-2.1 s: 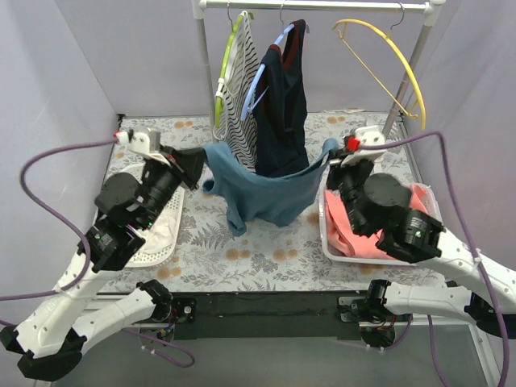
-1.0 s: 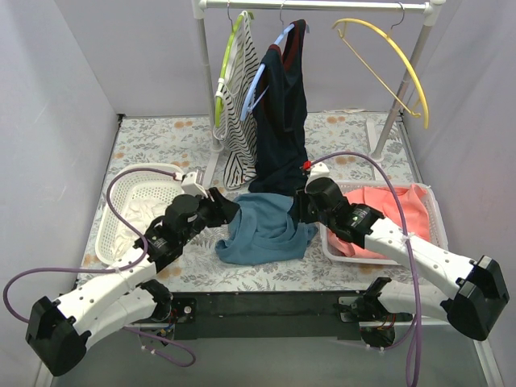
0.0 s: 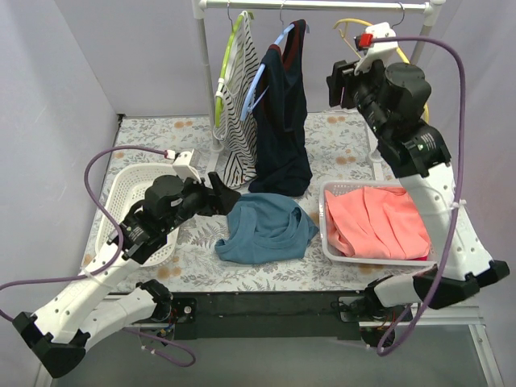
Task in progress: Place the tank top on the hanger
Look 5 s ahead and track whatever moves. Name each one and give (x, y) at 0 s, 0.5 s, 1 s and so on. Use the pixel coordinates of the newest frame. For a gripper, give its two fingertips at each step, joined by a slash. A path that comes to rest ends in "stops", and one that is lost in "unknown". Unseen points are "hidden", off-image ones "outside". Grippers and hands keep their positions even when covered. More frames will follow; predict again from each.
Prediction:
yellow hanger: (389, 66) (388, 67) (386, 67) (386, 67) (384, 67) (383, 68) (385, 67) (389, 63) (384, 86) (362, 145) (338, 200)
robot's left gripper: (220, 192)/(240, 193) (221, 193)/(240, 194) (219, 194)/(239, 196) (216, 194)/(236, 198) (214, 194)/(235, 198) (215, 193)/(236, 198) (215, 191)/(236, 195) (215, 191)/(236, 195) (216, 192)/(237, 195) (222, 212)/(241, 211) (252, 215)/(267, 218)
robot's right gripper: (329, 76)/(352, 70) (397, 59)/(424, 55) (401, 61)/(426, 59) (382, 77)/(398, 75) (387, 86)/(396, 86) (387, 83)/(397, 83) (394, 72)/(396, 72) (396, 73)/(398, 73) (396, 89)/(399, 88) (364, 172)/(366, 172) (350, 206)/(352, 205)

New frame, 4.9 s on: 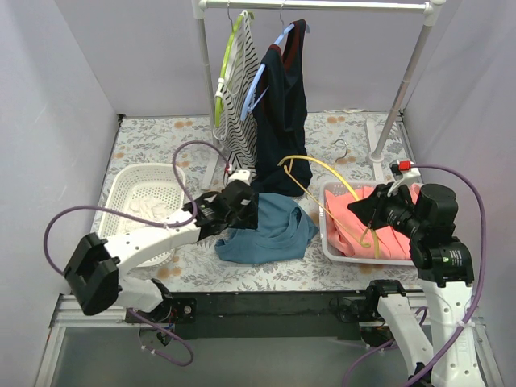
teal tank top: (265, 230) (265, 230) (265, 229) (265, 228) (264, 228) (264, 228) (263, 226) (262, 224) (261, 223) (257, 222) (254, 223)
yellow hanger: (338, 199) (338, 202) (329, 205) (313, 211) (303, 220) (300, 226) (292, 226) (285, 222) (277, 219) (265, 219) (255, 215)
robot's left gripper: (241, 217)/(257, 219) (252, 215)/(263, 219) (248, 216)/(250, 217) (229, 204)/(230, 204) (230, 210)/(231, 210) (235, 207)/(236, 207) (227, 205)/(228, 205) (225, 202)/(226, 202) (227, 199)/(228, 199) (225, 193)/(227, 193) (217, 192)/(230, 193)
robot's right gripper: (350, 203)/(352, 203) (348, 206)/(350, 205) (337, 206)/(338, 205) (327, 212)/(329, 211) (324, 223)/(325, 222) (316, 221)/(318, 220) (310, 216)/(311, 215) (306, 224)/(307, 223) (295, 222)/(296, 221) (286, 224)/(286, 222) (276, 218)/(277, 217)

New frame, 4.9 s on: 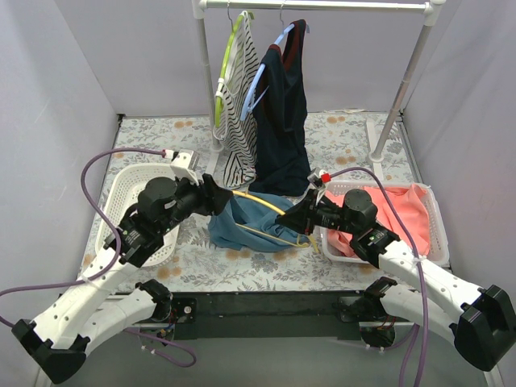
yellow hanger: (256, 215) (255, 215) (253, 217) (253, 218) (249, 220) (246, 224) (245, 228) (245, 226) (245, 223) (245, 223) (241, 218)
robot's left gripper: (219, 188)/(233, 192) (239, 182)/(252, 187) (249, 186)/(256, 188) (245, 186)/(247, 186) (241, 187)/(242, 188) (237, 192)/(239, 193) (237, 196)/(239, 197) (234, 193)/(236, 194) (231, 193)/(233, 193) (231, 192)/(233, 193) (223, 187)/(225, 188)
robot's right gripper: (275, 218)/(276, 217) (275, 218)/(275, 217) (274, 219)/(274, 218) (273, 217)/(274, 215) (282, 194)/(294, 187) (276, 204)/(286, 202) (271, 215)/(283, 213) (277, 218)/(280, 218) (279, 215)/(284, 214) (272, 213)/(279, 211) (283, 220)/(283, 220)

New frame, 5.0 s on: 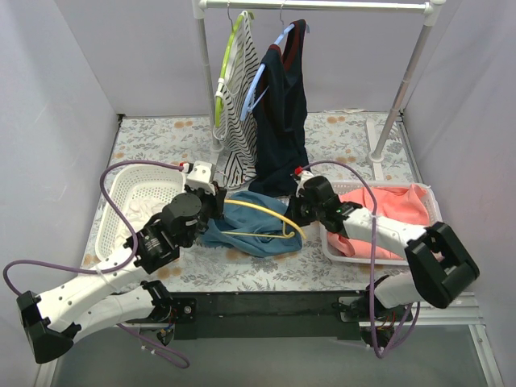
yellow hanger: (241, 218) (238, 207) (236, 205) (233, 203) (233, 204) (233, 204) (233, 202) (234, 201) (236, 201) (240, 201) (253, 199)
robot's left gripper: (223, 188)/(226, 188) (214, 180)/(216, 180) (210, 179)/(213, 179) (205, 178)/(207, 178) (207, 178)/(210, 178) (209, 177)/(211, 177) (208, 175)/(211, 175) (210, 174)/(212, 174) (214, 174)/(216, 174) (227, 174)/(229, 174) (241, 172)/(243, 172)
robot's right gripper: (282, 219)/(282, 219) (291, 218)/(291, 218) (301, 209)/(301, 209) (306, 207)/(306, 207) (307, 207)/(307, 207) (304, 204)/(304, 204) (304, 207)/(304, 207) (304, 204)/(304, 204) (296, 191)/(296, 191) (283, 182)/(283, 182) (283, 181)/(283, 181)

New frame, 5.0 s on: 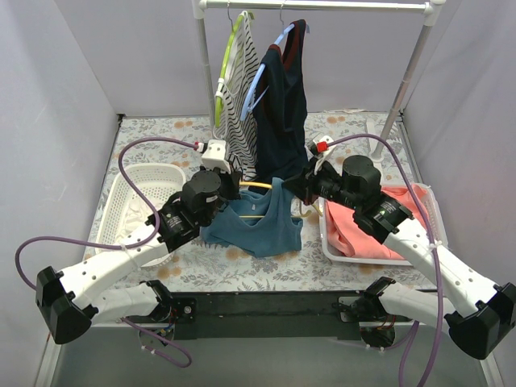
teal tank top: (254, 219) (255, 203) (259, 201) (265, 210) (266, 215) (270, 217) (280, 215) (301, 198) (333, 150) (329, 134) (330, 119)
yellow hanger: (253, 200) (252, 180) (261, 177) (274, 189) (277, 193) (291, 197) (311, 197) (337, 173) (360, 113) (349, 90) (349, 70)
robot's left gripper: (238, 171)/(240, 172) (241, 159)/(243, 159) (257, 115)/(259, 116) (269, 150)/(271, 151) (272, 151)/(274, 153) (271, 147)/(289, 159) (257, 136)/(288, 157) (245, 132)/(276, 153) (238, 130)/(269, 151) (233, 131)/(264, 152) (231, 131)/(262, 152)
robot's right gripper: (283, 182)/(283, 182) (285, 184)/(295, 172) (308, 164)/(325, 137) (298, 191)/(309, 172) (299, 199)/(301, 197) (311, 207)/(313, 205) (330, 214)/(333, 212) (360, 171)/(363, 170) (373, 120)/(377, 120) (344, 104)/(348, 104) (356, 79)/(359, 78)

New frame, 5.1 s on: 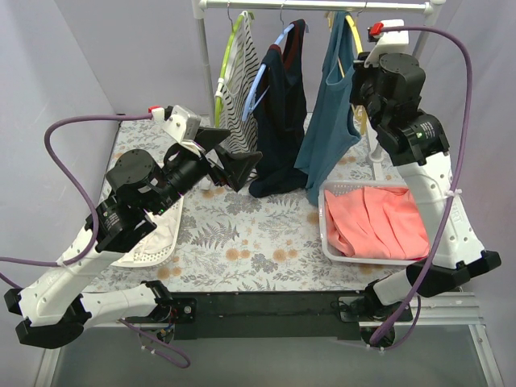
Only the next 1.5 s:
yellow hanger: (349, 65) (338, 68) stops
robot's left gripper: (231, 131)/(262, 152) (231, 133)/(262, 154) (235, 147)/(266, 164) (235, 182)/(265, 189)
robot's right gripper: (356, 75)/(360, 75) (344, 77)/(347, 77) (336, 85)/(353, 84) (344, 151)/(365, 149)

